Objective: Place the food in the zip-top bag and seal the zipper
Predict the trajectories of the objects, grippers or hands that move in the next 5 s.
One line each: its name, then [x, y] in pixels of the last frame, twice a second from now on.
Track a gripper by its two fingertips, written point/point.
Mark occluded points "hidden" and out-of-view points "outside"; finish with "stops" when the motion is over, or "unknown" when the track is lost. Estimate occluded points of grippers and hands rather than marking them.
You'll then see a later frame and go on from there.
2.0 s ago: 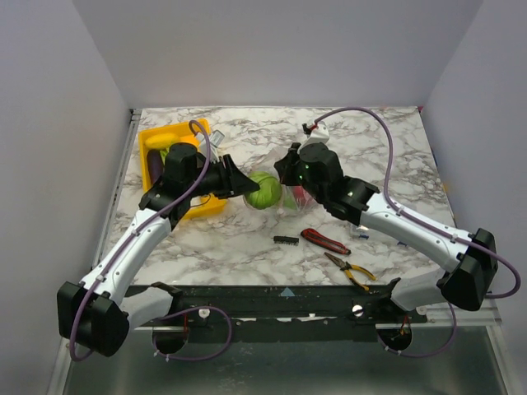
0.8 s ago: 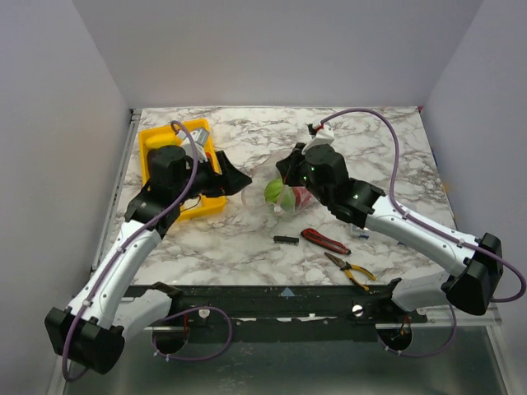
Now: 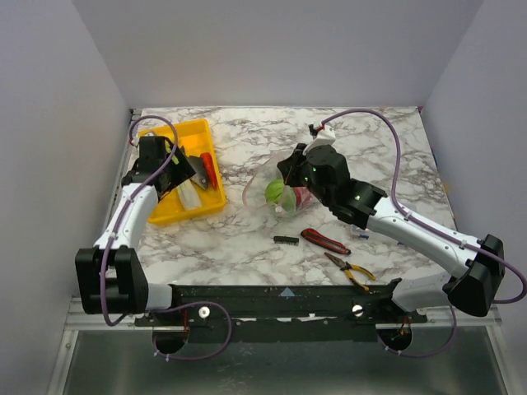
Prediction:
purple eggplant: hidden [156, 174] hidden hidden hidden [165, 179] [170, 178] [231, 176] [245, 185] [260, 193] [269, 190]
clear zip-top bag: [278, 183] [278, 183] [278, 183] [281, 184] [282, 185] [282, 186] [282, 187] [276, 178] [272, 181] [268, 184] [267, 186]
red toy meat: [301, 196] [301, 196] [301, 196] [301, 195] [301, 195] [302, 195] [301, 195] [296, 189] [291, 187] [286, 185] [283, 184]
robot's left gripper: [169, 185]/[190, 172] [150, 170]/[172, 164] [150, 186]/[166, 186] [147, 187]/[161, 186] [149, 194]/[157, 194] [164, 196]/[171, 194] [171, 195]/[179, 192] [217, 208]/[225, 209] [238, 242]/[244, 244] [250, 238]/[256, 237] [265, 221]/[269, 216]
robot's right gripper: [280, 163]/[280, 163] [281, 163]/[281, 163] [281, 163]/[281, 163] [285, 162]/[285, 162] [286, 161]/[286, 161] [289, 162]/[289, 162] [285, 162]/[285, 162] [281, 149]/[281, 149] [270, 154]/[270, 154] [273, 163]/[273, 163] [271, 163]/[271, 163]

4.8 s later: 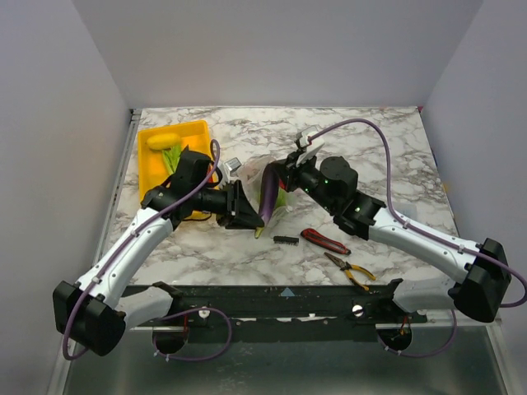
purple eggplant: [268, 196] [271, 181] [268, 175] [262, 175] [259, 174] [259, 174] [259, 174] [259, 174] [261, 176] stops
gray toy fish: [194, 169] [194, 169] [194, 169] [194, 169] [194, 169] [196, 171] [196, 172] [195, 172] [200, 174] [209, 177] [216, 183]
red-orange carrot: [206, 171] [206, 171] [206, 171] [206, 171] [206, 171] [207, 172] [207, 172] [207, 173] [212, 172] [217, 172] hidden
yellow plastic tray: [178, 173] [178, 173] [178, 173] [178, 173] [178, 173] [178, 173] [178, 173] [178, 173] [182, 174] [189, 175] [192, 176]
green and white celery: [179, 178] [179, 178] [179, 178] [179, 178] [179, 178] [179, 178] [179, 178] [179, 178] [184, 179] [191, 181] [194, 183]
robot's left gripper: [259, 226]/[264, 223] [271, 211]/[272, 204] [260, 202]/[264, 181] [222, 196]/[238, 190] [194, 177]/[211, 168] [191, 176]/[205, 171] [186, 177]/[203, 172] [186, 180]/[204, 175] [192, 181]/[204, 177] [212, 188]/[221, 181] [213, 193]/[225, 181]
robot's right gripper: [272, 162]/[272, 162] [271, 163]/[271, 163] [275, 159]/[275, 159] [282, 155]/[282, 155] [287, 155]/[287, 155] stops

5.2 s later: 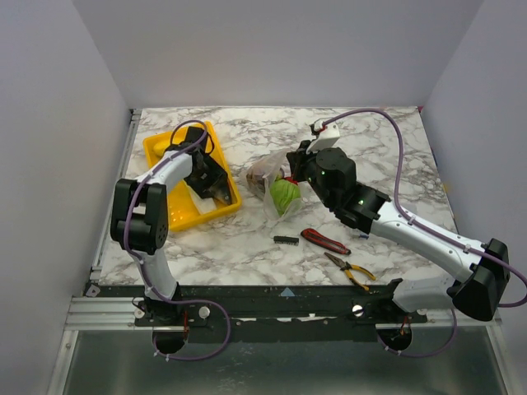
green cabbage: [285, 196] [287, 197] [284, 192] [279, 188] [277, 184] [276, 185] [277, 188] stops
purple eggplant: [263, 178] [265, 179] [266, 176] [266, 172] [267, 168] [268, 168] hidden hidden hidden hidden [261, 170]
gray toy fish: [217, 184] [217, 188] [228, 187] [240, 187] [253, 207] [257, 212] [258, 204] [260, 198] [262, 197] [263, 196] [266, 193]
robot's left gripper: [213, 196]/[225, 184] [216, 202]/[224, 192] [207, 190]/[216, 180] [229, 207]/[241, 207] [240, 238]/[253, 243] [236, 225]/[249, 230] [243, 212]/[256, 217] [247, 200]/[260, 206] [251, 200]/[263, 205] [241, 195]/[265, 202] [237, 214]/[258, 220]
robot's right gripper: [289, 153]/[289, 153] [291, 154]/[291, 154] [290, 154]/[290, 154] [284, 142]/[284, 142] [281, 139]/[281, 139] [279, 147]/[279, 147] [273, 151]/[273, 151] [272, 153]/[272, 153] stops

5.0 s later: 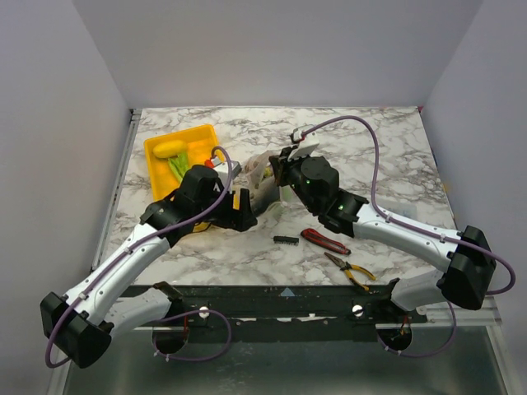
robot's left gripper: [236, 215]/[257, 221] [249, 213]/[263, 217] [251, 221]/[262, 224] [259, 206]/[262, 207] [268, 199]/[272, 200] [267, 193]/[282, 194] [226, 194]/[247, 198] [199, 190]/[220, 177] [208, 185]/[216, 171] [211, 179]/[216, 166] [215, 185]/[220, 171]
robot's right gripper: [271, 156]/[271, 156] [272, 156]/[272, 156] [272, 156]/[272, 156] [268, 158]/[268, 158] [268, 160]/[268, 160] [275, 160]/[275, 160] [276, 160]/[276, 160] [278, 160]/[278, 160] [281, 160]/[281, 160] stops

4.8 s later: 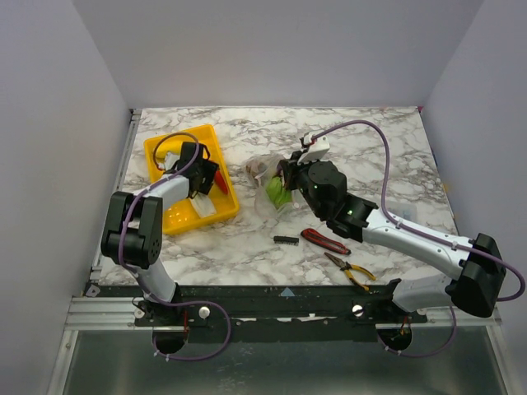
red-orange carrot: [217, 177] [225, 177] [232, 177] [232, 178] [232, 178] [232, 177] [226, 174] [221, 169] [234, 164] [258, 162] [261, 165]
yellow plastic tray: [191, 179] [198, 180] [204, 180] stops
green and white celery: [191, 187] [199, 187] [205, 188] stops
yellow oval vegetable: [170, 149] [176, 150] [181, 151] [181, 151] [181, 151] [181, 151] hidden hidden [181, 151] stops
robot's left gripper: [211, 183]/[217, 169] [226, 193]/[232, 179] [228, 187]/[232, 176] [221, 181]/[229, 168] [219, 177]/[228, 166] [223, 172]/[224, 171] [219, 178]/[221, 176] [212, 162]/[215, 159] [226, 152]/[229, 154] [252, 162]/[256, 168] [261, 167]/[263, 172]
robot's right gripper: [282, 160]/[282, 160] [282, 160]/[282, 160] [283, 159]/[283, 159] [284, 159]/[284, 159] [284, 159]/[284, 159] [284, 159]/[284, 159] [285, 158]/[285, 158] [285, 158]/[285, 158] [282, 153]/[282, 153] [278, 149]/[278, 149] [278, 150]/[278, 150]

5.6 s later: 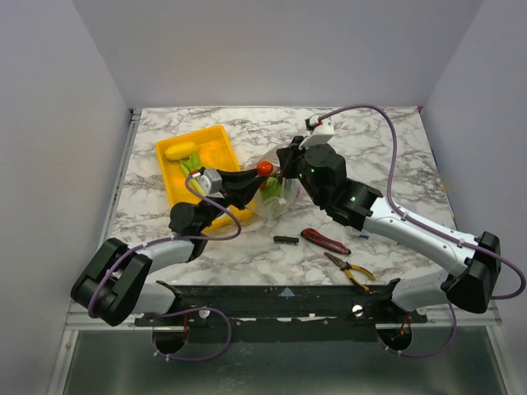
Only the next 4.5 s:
green cabbage: [273, 188] [270, 186] [275, 190] [273, 183] [270, 175] [267, 167] [266, 169] stops
purple eggplant: [273, 173] [272, 168] [273, 173] [274, 167] [276, 159] [276, 151] [271, 152] [266, 152] stops
red-orange carrot: [265, 169] [270, 179] [275, 190] [272, 184] [268, 176] [264, 168] [264, 172] stops
clear zip-top bag: [275, 183] [272, 180] [275, 184] [273, 177] [271, 169] [268, 161] [266, 162] stops
red toy meat: [291, 193] [292, 195] [292, 194] [288, 194] [284, 195] [279, 196] stops
robot's left gripper: [260, 169]/[263, 173] [244, 162]/[260, 172] [224, 181]/[243, 184] [242, 199]/[252, 197] [259, 181]/[259, 181] [255, 147]/[255, 147] [258, 151]/[259, 150] [257, 155]/[258, 155] [258, 156]/[258, 156] [236, 156]/[245, 156]
robot's right gripper: [279, 150]/[279, 150] [280, 150]/[280, 150] [280, 149]/[280, 149] [280, 149]/[280, 149] [285, 137]/[285, 137] [278, 118]/[278, 118] [249, 134]/[268, 127] [276, 162]/[298, 151] [287, 168]/[298, 159] [283, 160]/[284, 159]

